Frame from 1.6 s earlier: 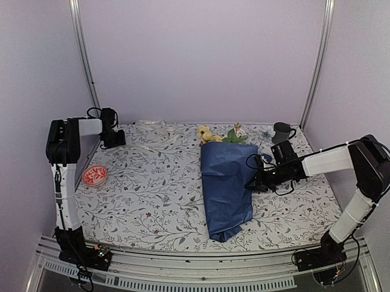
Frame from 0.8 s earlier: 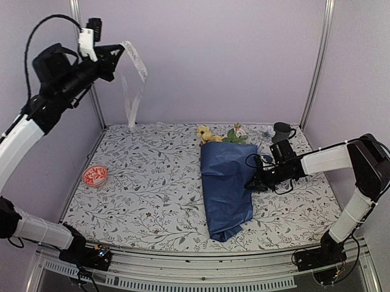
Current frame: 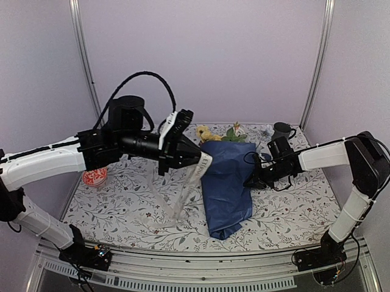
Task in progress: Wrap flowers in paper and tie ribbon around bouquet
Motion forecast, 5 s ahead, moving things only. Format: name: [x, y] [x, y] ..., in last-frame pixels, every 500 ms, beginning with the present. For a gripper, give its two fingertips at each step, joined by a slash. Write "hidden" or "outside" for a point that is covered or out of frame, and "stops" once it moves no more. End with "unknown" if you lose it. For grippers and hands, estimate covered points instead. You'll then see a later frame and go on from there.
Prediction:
flower bouquet in blue paper: [226, 178] [226, 178] [226, 178] [226, 178] [226, 178] [226, 178] [226, 178] [225, 176] [221, 170] [216, 164] [214, 158]
cream printed ribbon: [175, 196] [178, 196] [180, 196] [181, 196] [176, 194] [174, 193] [174, 193] [176, 195] [179, 199] [183, 205] [191, 211]
robot's left gripper: [209, 158]/[209, 158] [211, 152]/[211, 152] [131, 149]/[149, 150] [176, 176]/[184, 182] [191, 226]/[197, 237] [193, 224]/[193, 225] [192, 220]/[195, 225] [201, 221]/[201, 221] [242, 237]/[242, 237] [264, 253]/[264, 253] [258, 268]/[258, 268]
robot's right gripper: [245, 185]/[245, 185] [245, 184]/[245, 184] [245, 184]/[245, 184] [245, 184]/[245, 184] [245, 184]/[245, 184] [245, 183]/[245, 184] [245, 182]/[245, 182] [244, 182]/[245, 182] [238, 171]/[238, 171] [232, 169]/[232, 169] [231, 157]/[231, 158]

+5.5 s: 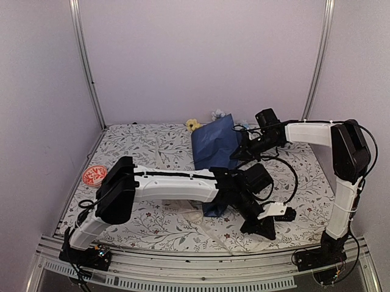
flower bouquet in blue paper: [214, 158] [215, 166] [216, 169] [216, 173] [217, 172] [218, 172] [218, 173] [217, 176] [216, 180] [216, 184] [215, 190]
cream printed ribbon: [192, 212] [198, 207] [197, 206] [195, 204] [192, 204] [191, 204] [191, 204] [193, 199] [196, 192] [199, 186] [198, 197]
robot's left gripper: [273, 238]/[273, 238] [281, 169]/[281, 169] [279, 150]/[281, 152] [265, 158]/[276, 178] [268, 187]/[269, 214] [205, 131]/[214, 139] [149, 151]/[163, 154] [159, 153]/[159, 153] [205, 82]/[205, 83] [202, 110]/[202, 110] [221, 173]/[221, 173]
robot's right gripper: [232, 158]/[232, 158] [233, 162]/[233, 162] [233, 166]/[234, 166] [235, 172]/[235, 172] [235, 174]/[235, 174] [235, 175]/[236, 175] [236, 177]/[236, 177] [236, 178]/[236, 178] [236, 182]/[236, 182] [234, 184]/[234, 184] [231, 197]/[231, 197]

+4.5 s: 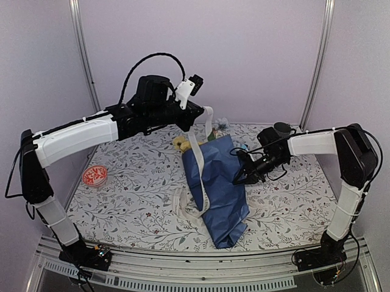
flower bouquet in blue paper: [216, 184] [215, 190] [215, 196] stops
cream printed ribbon: [199, 186] [198, 198] [196, 211] [196, 213] [197, 213] [197, 213] [216, 204] [223, 194] [204, 208] [199, 211] [195, 215]
robot's left gripper: [202, 111]/[202, 111] [221, 176]/[221, 176] [221, 195]/[221, 195] stops
robot's right gripper: [234, 184]/[234, 184] [230, 198]/[231, 198] [232, 190]/[240, 193] [250, 198]/[260, 197] [240, 214]/[252, 208] [249, 206]/[250, 206] [289, 166]/[290, 166] [255, 108]/[255, 108] [171, 175]/[171, 175] [161, 196]/[169, 185] [198, 205]/[202, 198]

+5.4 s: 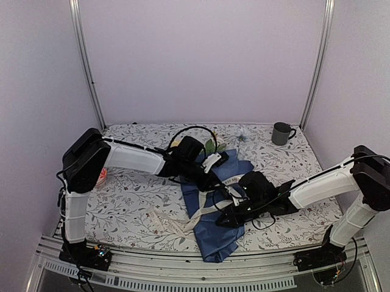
cream printed ribbon: [195, 214] [197, 219] [198, 223] [202, 225] [203, 226] [199, 219] [199, 202] [201, 199] [205, 205] [208, 207] [208, 206]
robot's left gripper: [222, 186]/[222, 186] [227, 165]/[227, 165] [225, 227]/[217, 254] [203, 192]/[206, 208] [198, 206]/[200, 219] [198, 199]/[198, 199] [190, 159]/[190, 159] [195, 184]/[195, 184] [199, 213]/[199, 213] [205, 215]/[205, 216] [203, 213]/[203, 214]
robot's right gripper: [216, 223]/[218, 223] [217, 224]/[218, 225] [216, 223]/[217, 223] [216, 223]/[217, 223] [215, 222]/[215, 222] [215, 222]/[216, 222] [215, 222]/[216, 222] [215, 222]/[215, 222] [215, 215]/[216, 216] [208, 161]/[208, 161] [210, 180]/[213, 180]

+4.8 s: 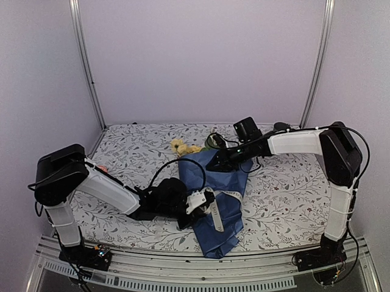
flower bouquet in blue paper: [213, 192] [214, 193] [214, 193] [214, 193] [214, 193] [214, 193] [214, 193] [215, 193] [214, 191] [218, 169] [219, 163]
cream printed ribbon: [208, 207] [207, 205] [207, 204] [206, 203] [204, 201] [203, 201] [203, 199] [206, 190] [210, 181] [220, 179] [221, 181]
robot's left gripper: [204, 215]/[204, 215] [202, 210]/[202, 210] [203, 207]/[203, 207] [203, 201]/[206, 208] [178, 169]/[193, 185] [160, 195]/[171, 203] [172, 198]/[172, 198] [166, 182]/[166, 183] [154, 172]/[154, 172] [139, 174]/[139, 174] [120, 176]/[120, 176]
robot's right gripper: [207, 168]/[208, 169] [209, 183]/[213, 184] [209, 190]/[212, 190] [209, 185]/[209, 185] [213, 184]/[213, 184] [213, 184]/[213, 184] [215, 182]/[215, 182] [240, 161]/[240, 161] [276, 157]/[276, 157] [311, 177]/[311, 177] [330, 185]/[330, 185]

